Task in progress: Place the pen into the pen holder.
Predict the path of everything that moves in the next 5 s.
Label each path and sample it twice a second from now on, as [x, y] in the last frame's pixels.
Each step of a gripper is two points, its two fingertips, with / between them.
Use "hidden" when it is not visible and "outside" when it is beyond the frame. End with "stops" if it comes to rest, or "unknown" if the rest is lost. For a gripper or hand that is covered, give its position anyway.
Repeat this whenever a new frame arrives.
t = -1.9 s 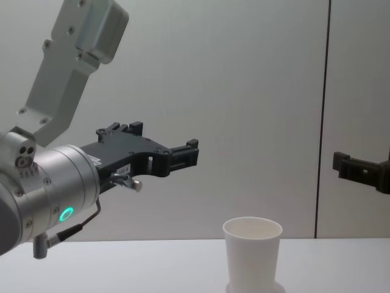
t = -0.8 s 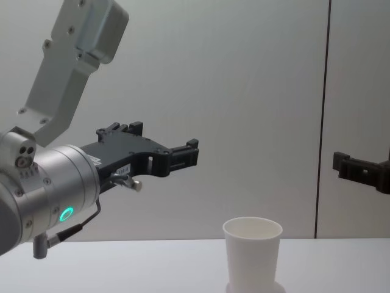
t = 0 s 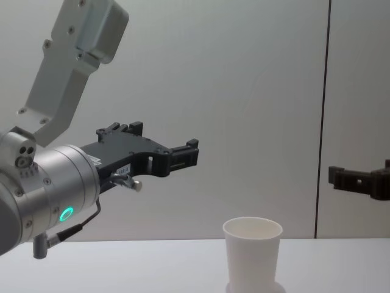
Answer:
right gripper: [332, 175]/[389, 167] [341, 196]/[389, 189] [360, 228]/[389, 221] [376, 252]/[389, 245] [385, 273]/[389, 266] [385, 283]/[389, 276] [383, 287]/[389, 280] [381, 290]/[389, 285] outside outside outside

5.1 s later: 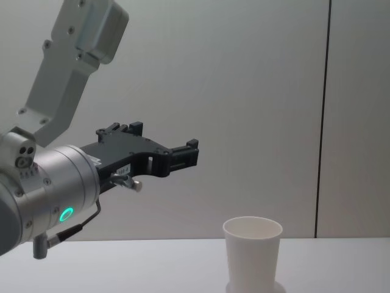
black marker with red ends: hidden hidden hidden [388, 258] [386, 241] [378, 214] [354, 187] [323, 171] [295, 166] [274, 167] [260, 173]
right gripper: outside outside outside [389, 258]/[389, 256] [381, 231]/[389, 230] [363, 187]/[375, 185] [340, 155]/[353, 152] [311, 141]/[325, 137] [285, 138]/[299, 134] [266, 141]/[279, 136] [252, 147]/[264, 143]

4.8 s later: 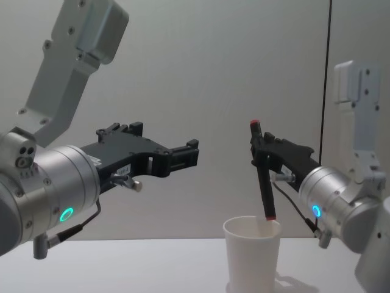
black marker with red ends: [263, 170] [255, 177] [249, 216] [241, 246] [244, 251] stops
right gripper: [255, 144]/[268, 140] [246, 152]/[259, 147] [241, 158]/[258, 155] [231, 162]/[265, 159] [230, 161]/[275, 158] [263, 159]/[309, 156] [298, 159]/[344, 156] [332, 165]/[374, 161] [360, 168]/[389, 165] [380, 169]/[389, 166] outside

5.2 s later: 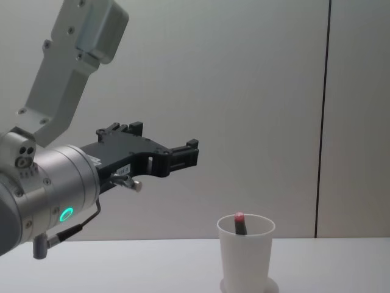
left gripper: [138, 130]/[194, 151] [130, 147]/[187, 166] [122, 164]/[180, 181] [113, 184]/[172, 199] [104, 218]/[164, 229] [98, 253]/[158, 263] [99, 275]/[157, 284] outside outside outside outside

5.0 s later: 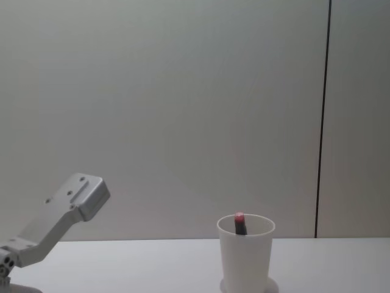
black and silver ballpoint pen: hidden hidden hidden hidden hidden hidden [134, 285] [142, 247] [150, 209] [162, 173] [193, 148]
left gripper: outside outside outside outside outside outside outside outside outside [140, 185]/[151, 191] [171, 159]/[181, 166]

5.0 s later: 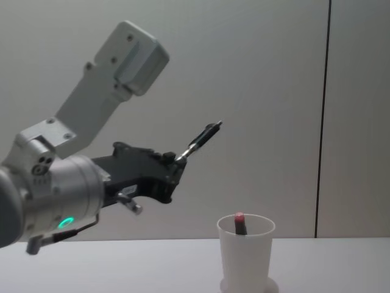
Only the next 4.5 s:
black and silver ballpoint pen: [193, 148] [218, 136] [243, 125] [277, 122] [305, 124] [329, 129] [329, 135] [330, 141] stops
left gripper: [171, 159]/[181, 166] [197, 147]/[207, 154] [221, 137]/[232, 144] [253, 134]/[264, 140] [279, 136]/[290, 143] [300, 141]/[312, 148] [300, 147]/[311, 154] [300, 153]/[313, 161] stops

